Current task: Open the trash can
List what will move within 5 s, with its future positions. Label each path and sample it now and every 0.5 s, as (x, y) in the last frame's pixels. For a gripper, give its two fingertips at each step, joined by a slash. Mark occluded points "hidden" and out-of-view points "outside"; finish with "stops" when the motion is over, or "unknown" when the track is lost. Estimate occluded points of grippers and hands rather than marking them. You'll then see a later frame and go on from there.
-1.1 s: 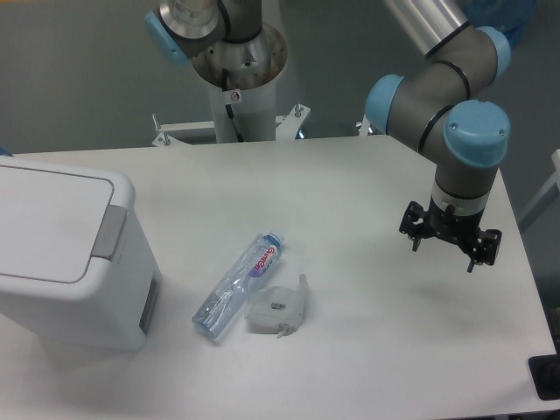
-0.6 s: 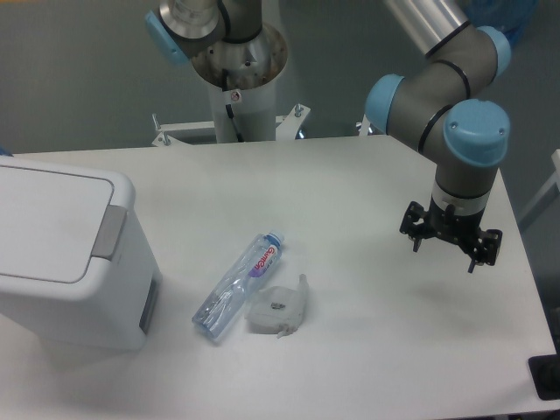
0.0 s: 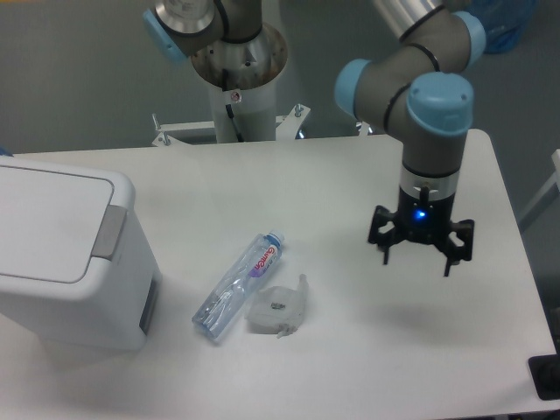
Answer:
gripper: (445, 271)/(388, 262) (391, 296)/(327, 285) (290, 298)/(223, 284) (199, 279)/(129, 261) (189, 256)/(124, 238) (186, 257)/(122, 239) (181, 256)/(117, 237) (179, 258)/(115, 240) (181, 257)/(114, 238) (339, 246)/(272, 237) (454, 254)/(396, 246)

